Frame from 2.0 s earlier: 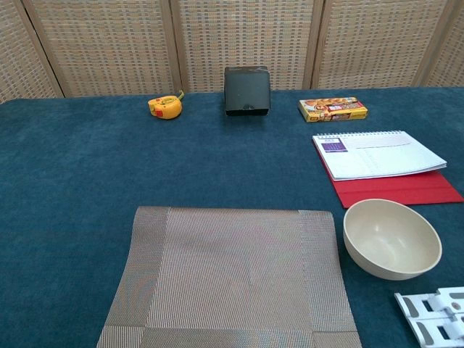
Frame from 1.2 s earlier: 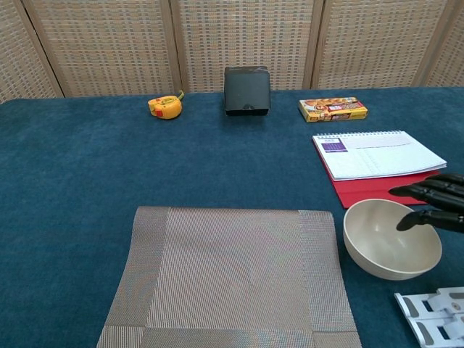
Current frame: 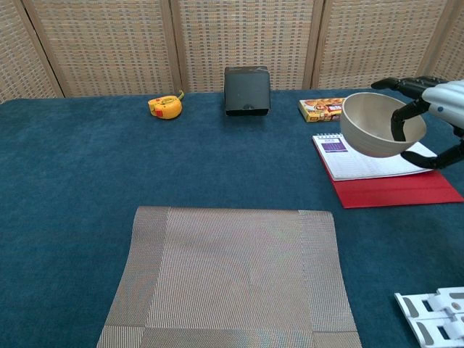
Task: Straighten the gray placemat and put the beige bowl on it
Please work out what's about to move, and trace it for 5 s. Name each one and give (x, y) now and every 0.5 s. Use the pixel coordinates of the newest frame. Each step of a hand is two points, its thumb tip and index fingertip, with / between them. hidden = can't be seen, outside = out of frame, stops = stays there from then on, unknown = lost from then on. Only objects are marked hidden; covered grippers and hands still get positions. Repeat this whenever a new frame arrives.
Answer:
gray woven placemat: (233, 284) (233, 284) (233, 284) (233, 284) (233, 284) (233, 284) (233, 284) (233, 284) (234, 283) (241, 280) (241, 280)
left robot hand: outside outside outside (0, 199)/(33, 159) (29, 288)/(84, 244) (57, 341)/(113, 308) (72, 347)/(125, 338) (93, 347)/(142, 338) (104, 347)/(150, 341) (117, 347)/(159, 337) (132, 342)/(150, 341)
right robot hand: (402, 154)/(399, 140) (398, 140)/(395, 127) (431, 146)/(405, 90) outside outside outside outside outside outside outside outside

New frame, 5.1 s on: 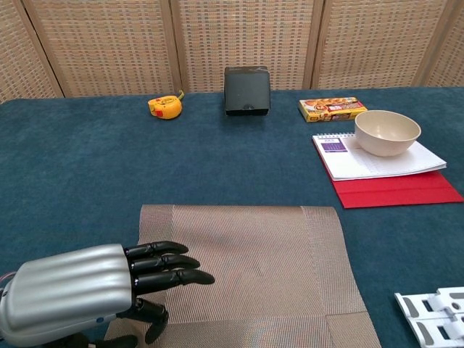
gray woven placemat: (241, 280) (239, 278) (241, 232) (226, 236) (224, 241) (224, 241) (224, 241) (224, 241) (220, 237) (215, 230) (211, 224)
left robot hand: (135, 341)/(149, 341) (157, 290)/(164, 289) (167, 122)/(171, 115) (144, 119)/(151, 95) (96, 95)/(82, 28) (6, 99)/(10, 12) outside outside outside outside outside
right robot hand: outside outside outside outside outside (451, 253)/(373, 179) (392, 334)/(290, 261) (363, 334)/(269, 269) (338, 321)/(252, 258) (328, 302)/(260, 255) (328, 287)/(285, 266)

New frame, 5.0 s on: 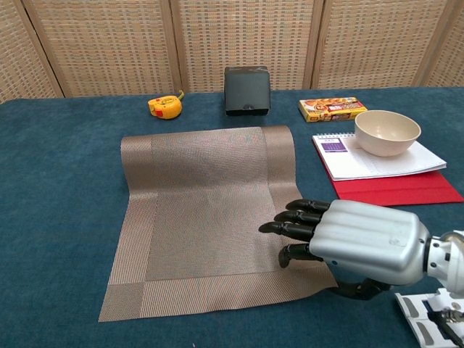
gray woven placemat: (211, 224) (211, 229) (221, 238) (273, 247) (333, 235) (336, 226) stops
left robot hand: outside outside outside outside outside outside (10, 143)/(28, 63) (85, 183)/(133, 111) (146, 211)/(196, 167) (162, 217)/(212, 176) (166, 214)/(214, 177)
right robot hand: (328, 287)/(283, 265) (323, 285)/(310, 281) (341, 286)/(335, 286) (412, 261)/(405, 258) (463, 199)/(456, 187) (463, 161)/(443, 136) (463, 138)/(434, 85) outside outside outside outside

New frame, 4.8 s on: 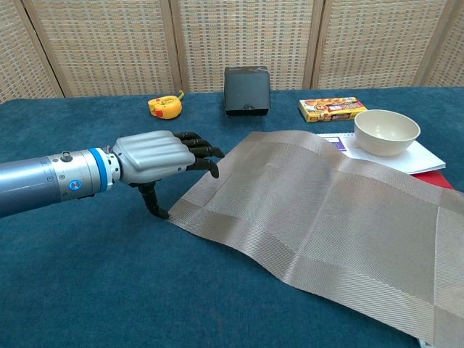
gray woven placemat: (336, 228) (336, 228) (339, 227) (340, 227) (341, 227) (341, 227) (340, 228) (330, 233) (299, 246) (280, 257) (258, 265)
left robot hand: (167, 216)/(216, 177) (165, 210)/(210, 178) (174, 209)/(217, 178) (182, 204)/(219, 181) (185, 203)/(207, 193) (187, 202)/(198, 201) (188, 204)/(192, 206) (168, 206)/(173, 209) (128, 249)/(133, 254) (105, 288)/(109, 294) (74, 307)/(79, 314)

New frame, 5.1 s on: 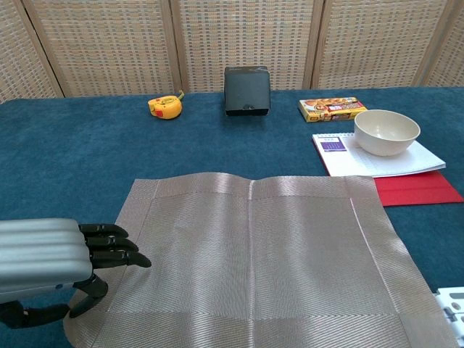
beige bowl: (386, 132) (386, 132) (386, 132) (386, 132) (386, 132) (386, 132) (385, 130) (380, 124) (349, 133) (268, 233) (210, 257)
gray woven placemat: (253, 266) (215, 270) (216, 274) stops
left robot hand: (67, 309)/(72, 315) (14, 318)/(19, 324) (25, 347)/(32, 347) (29, 282)/(94, 219) (0, 120)/(30, 43) outside outside outside outside outside outside
right robot hand: outside outside outside outside outside (457, 162)/(425, 105) (424, 162)/(399, 126) (393, 148)/(391, 136) (369, 160)/(367, 149) (312, 252)/(307, 247) (257, 269)/(252, 265)

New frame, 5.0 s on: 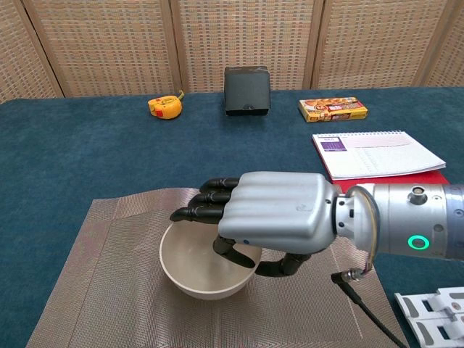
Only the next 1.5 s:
beige bowl: (210, 257) (216, 244) (212, 246) (212, 246)
right robot hand: (257, 269)/(252, 265) (265, 268)/(187, 234) (337, 204)/(246, 144) (427, 141)/(350, 65)

